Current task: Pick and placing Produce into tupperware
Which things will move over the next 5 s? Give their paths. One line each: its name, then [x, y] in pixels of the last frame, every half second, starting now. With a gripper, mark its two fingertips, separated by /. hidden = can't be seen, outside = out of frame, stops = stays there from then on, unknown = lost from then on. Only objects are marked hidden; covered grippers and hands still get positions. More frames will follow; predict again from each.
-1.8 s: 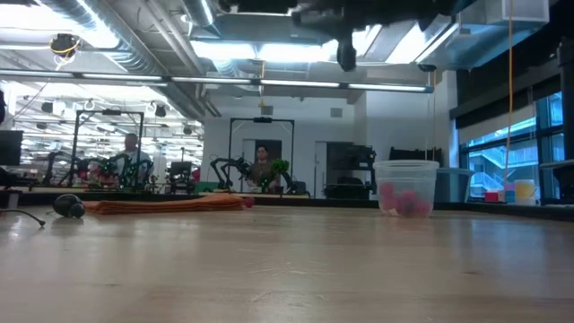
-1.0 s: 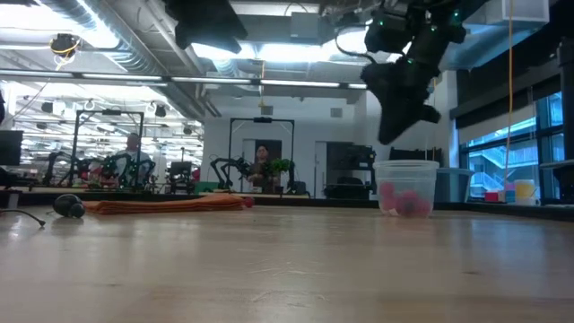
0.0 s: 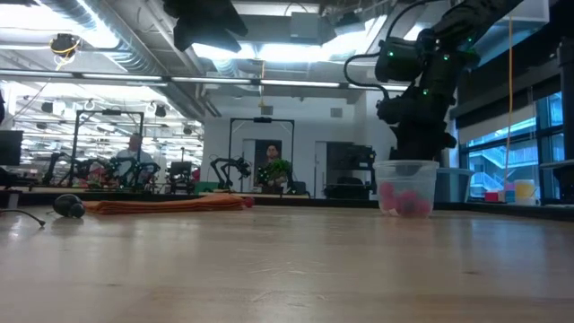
dark cherry with stem: [5, 214] [5, 214] [5, 214] [5, 214] [5, 214] [5, 214] [6, 214] [45, 197] [141, 153] [266, 73] [299, 48]
robot's left gripper: [241, 51]/[246, 38] [232, 59]/[236, 36] [170, 92]/[172, 61] [88, 156]/[93, 145] [3, 192]/[5, 189] outside outside outside [142, 160]/[143, 159] [295, 63]/[295, 63] [302, 57]/[303, 56]
robot's right gripper: [398, 174]/[405, 176] [389, 163]/[401, 169] [350, 109]/[361, 119] [343, 104]/[354, 114] [343, 104]/[354, 114] [343, 104]/[354, 114] [343, 104]/[354, 114] [343, 104]/[354, 114] [342, 102]/[355, 114] [322, 70]/[334, 93] [298, 22]/[305, 50]

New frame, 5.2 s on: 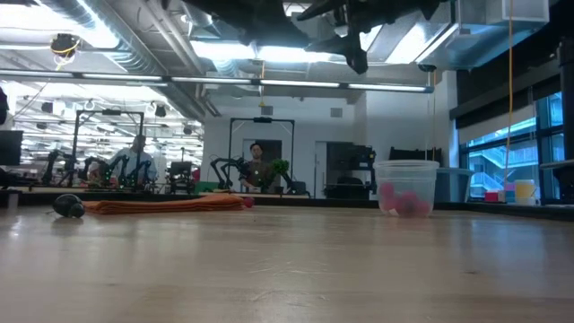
dark cherry with stem: [304, 41] [304, 33] [305, 32] [316, 57] [361, 115] [396, 162] [403, 178] [402, 179] [401, 180] [399, 185] [397, 191]
robot's left gripper: [307, 45]/[308, 44] [309, 35]/[311, 35] [309, 35]/[311, 35] [305, 46]/[311, 41] [273, 96]/[280, 86] [252, 89]/[256, 65] [248, 88]/[252, 64] [247, 90]/[250, 66] [246, 90]/[250, 66] [198, 109]/[202, 86] [6, 110]/[4, 92]
robot's right gripper: [298, 20]/[305, 49] [298, 22]/[303, 44] [300, 29]/[302, 39] [306, 46]/[308, 55] [363, 116]/[367, 120] [398, 154]/[401, 156] [401, 169]/[404, 170] [398, 168]/[402, 169] stops

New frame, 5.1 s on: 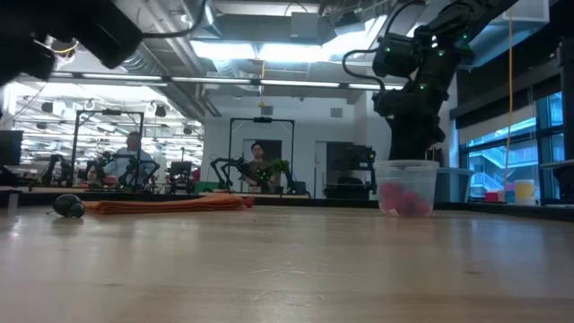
robot's right gripper: [392, 165]/[400, 169] [375, 157]/[383, 162] stops

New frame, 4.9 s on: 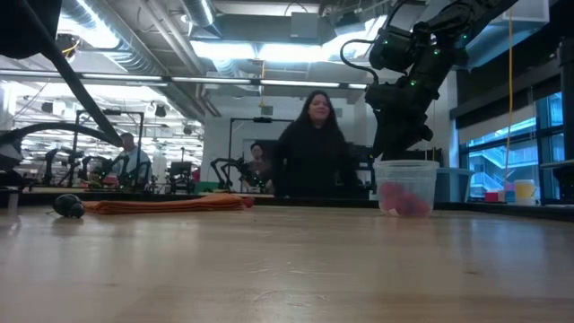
red berry: hidden hidden [196, 99] [235, 79] [280, 50] [284, 42] [288, 35] [291, 27] [294, 20] [295, 19] [298, 25]
robot's left gripper: outside outside [118, 119]/[116, 108] [253, 88]/[258, 88] [285, 46]/[291, 44] [288, 40]/[294, 37] [289, 38]/[295, 35] [293, 23]/[299, 21] [295, 20]/[301, 18] stops
robot's right gripper: [373, 156]/[382, 161] [373, 156]/[382, 161] [352, 123]/[362, 136] [314, 49]/[319, 72] [299, 28]/[303, 51] [296, 22]/[300, 45] [293, 5]/[297, 42] [292, 5]/[297, 43] [278, 2]/[283, 40] [279, 3]/[281, 29] [279, 4]/[281, 27]

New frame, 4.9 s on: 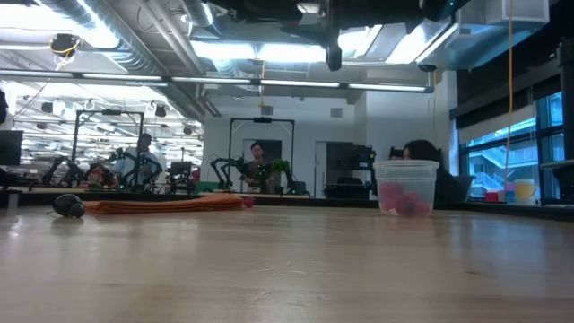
red berry: [295, 18] [309, 55] [322, 92] [364, 134] [405, 177] [413, 187] [417, 190] stops
robot's left gripper: [295, 20]/[301, 18] [294, 22]/[302, 18] [278, 63]/[290, 53] [261, 83]/[272, 73] [260, 83]/[273, 72] [260, 84]/[273, 73] [218, 119]/[224, 110] [103, 138]/[82, 135] [95, 175]/[65, 175] [85, 207]/[53, 212] [82, 212]/[54, 216]
robot's right gripper: [279, 4]/[281, 27] [279, 7]/[282, 29] [306, 83]/[312, 98] [371, 146]/[380, 150] [396, 181]/[405, 184] [394, 184]/[404, 187] [384, 156]/[397, 162] [357, 120]/[369, 129] [351, 117]/[364, 127] stops

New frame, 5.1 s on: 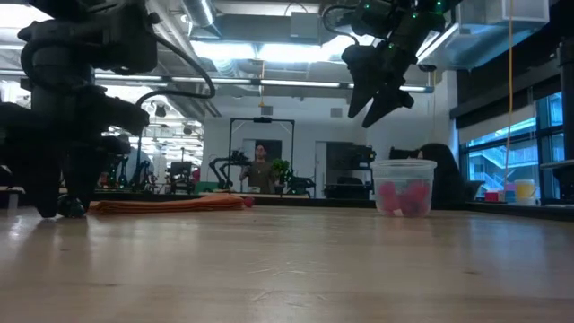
large dark round fruit: [68, 205] [67, 206] [74, 201] [114, 173] [193, 87] hidden hidden hidden hidden hidden hidden
small dark berry: [77, 211] [77, 211] [79, 212] [93, 211] [100, 211] stops
robot's left gripper: [80, 213]/[54, 217] [72, 222]/[52, 225] [69, 223]/[56, 225] [96, 198]/[86, 200] [209, 97]/[207, 99] [265, 7]/[267, 6] outside outside outside outside [274, 1]/outside
robot's right gripper: [350, 117]/[363, 127] [351, 117]/[363, 127] [351, 117]/[363, 127] [350, 116]/[363, 126] [318, 83]/[330, 102] outside/[283, 21] outside outside outside outside [288, 38]/[292, 51]

